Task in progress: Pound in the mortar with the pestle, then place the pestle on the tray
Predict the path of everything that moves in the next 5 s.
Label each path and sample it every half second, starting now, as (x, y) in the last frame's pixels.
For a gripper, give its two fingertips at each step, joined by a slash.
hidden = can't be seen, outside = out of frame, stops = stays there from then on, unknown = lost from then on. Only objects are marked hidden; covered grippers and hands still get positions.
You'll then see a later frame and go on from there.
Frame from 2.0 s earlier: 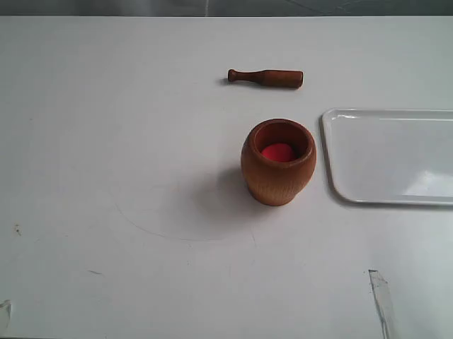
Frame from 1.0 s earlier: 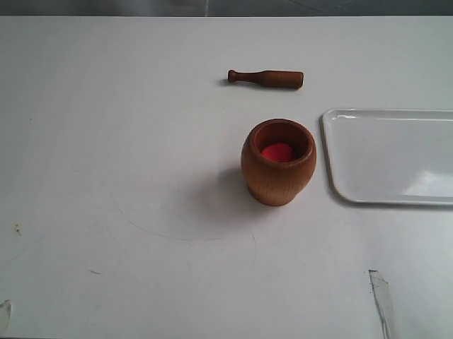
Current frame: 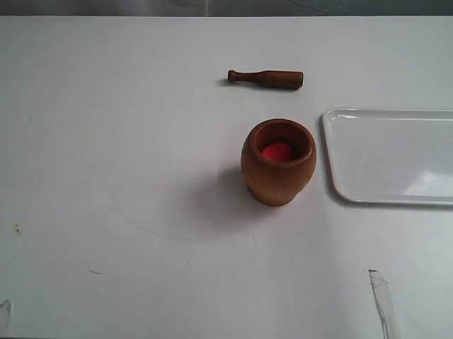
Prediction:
brown wooden pestle: (268, 78) (268, 78) (268, 78) (268, 78) (267, 82) (266, 61) (277, 14) (337, 6) (392, 3) (340, 15) (309, 57)
robot's right gripper: outside outside (256, 29)/(256, 29) (239, 75)/(252, 55) (235, 94)/(246, 74) (241, 83)/(246, 75) outside outside outside outside (303, 21)/(318, 14)

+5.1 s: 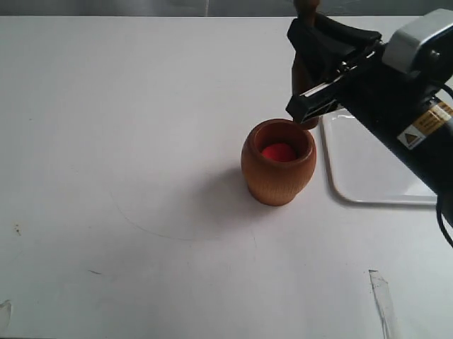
brown wooden pestle: (305, 67) (304, 51) (304, 36) (295, 49) (281, 80) (321, 29) (282, 95) (327, 26) hidden hidden hidden
robot's right gripper: (292, 26)/(307, 19) (258, 77)/(270, 71) (261, 47)/(275, 40) (265, 21)/(280, 12) (251, 84)/(264, 77) outside (252, 83)/(265, 75) outside (255, 70)/(268, 62) (253, 79)/(266, 72) outside

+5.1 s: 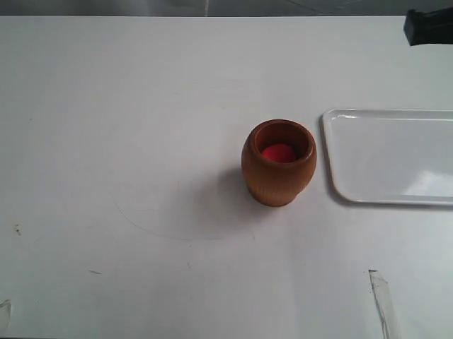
brown wooden pestle: hidden (418, 127) (379, 141) (369, 144) stops
robot's right gripper: outside (415, 84)/(433, 80) (346, 117)/(358, 114) (347, 127)/(359, 125) (378, 22)/(385, 20) outside outside outside outside outside outside

